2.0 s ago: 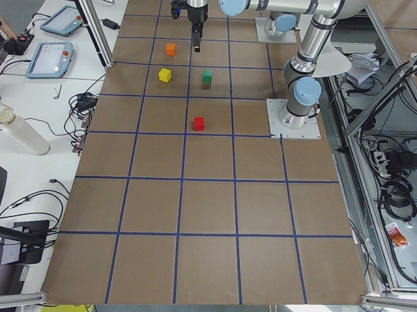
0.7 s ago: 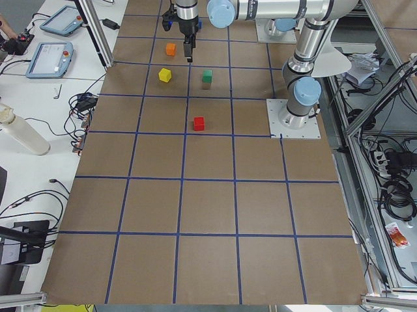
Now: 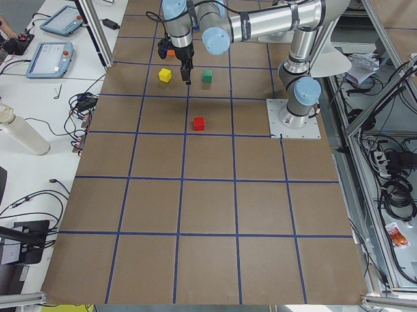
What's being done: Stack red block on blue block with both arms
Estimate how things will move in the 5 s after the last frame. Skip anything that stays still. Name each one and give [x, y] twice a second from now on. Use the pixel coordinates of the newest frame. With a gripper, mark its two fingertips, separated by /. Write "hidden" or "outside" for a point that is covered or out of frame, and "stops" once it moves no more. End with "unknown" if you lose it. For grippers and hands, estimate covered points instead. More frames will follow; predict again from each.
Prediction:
red block: [199, 123] [199, 123] [199, 123] [196, 116] [187, 91] [187, 71] [186, 58] [186, 61] stops
robot's left gripper: [191, 110]/[193, 96] [198, 125]/[201, 111] [199, 129]/[202, 116] [194, 125]/[196, 117] [186, 92]/[187, 84] [186, 64]/[187, 57] [186, 63]/[186, 57] [186, 66]/[186, 58] [182, 65]/[183, 53] [180, 70]/[184, 57] [191, 58]/[194, 45]
robot's right gripper: outside outside outside outside outside outside outside outside outside outside [189, 9]/[190, 2]

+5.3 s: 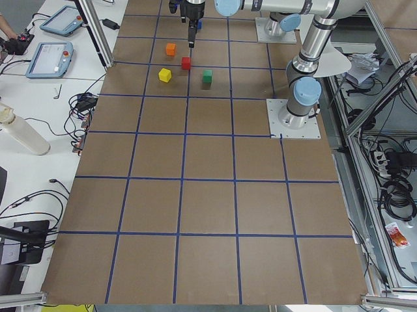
red block: [186, 63] [186, 63] [186, 63] [186, 63] [186, 62] [186, 59] [187, 37] [187, 19] hidden hidden hidden
robot's right gripper: [184, 23]/[185, 15] [183, 43]/[183, 34] [184, 58]/[184, 49] [186, 64]/[186, 55] [186, 67]/[186, 58] [186, 64]/[186, 59] [184, 47]/[185, 42] [187, 19]/[188, 14] [195, 10]/[194, 6] [196, 14]/[194, 9] [196, 17]/[194, 12]

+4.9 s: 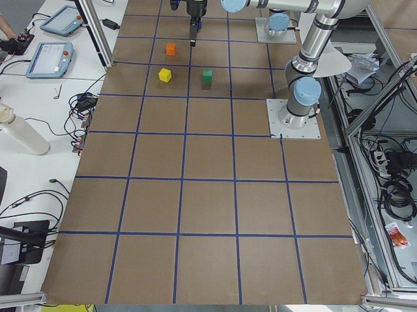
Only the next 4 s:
robot's right gripper: [196, 16]/[194, 12] [197, 18]/[194, 14] [197, 19]/[195, 15] [199, 20]/[196, 16] [199, 20]/[196, 14] [199, 16]/[196, 8] outside outside outside

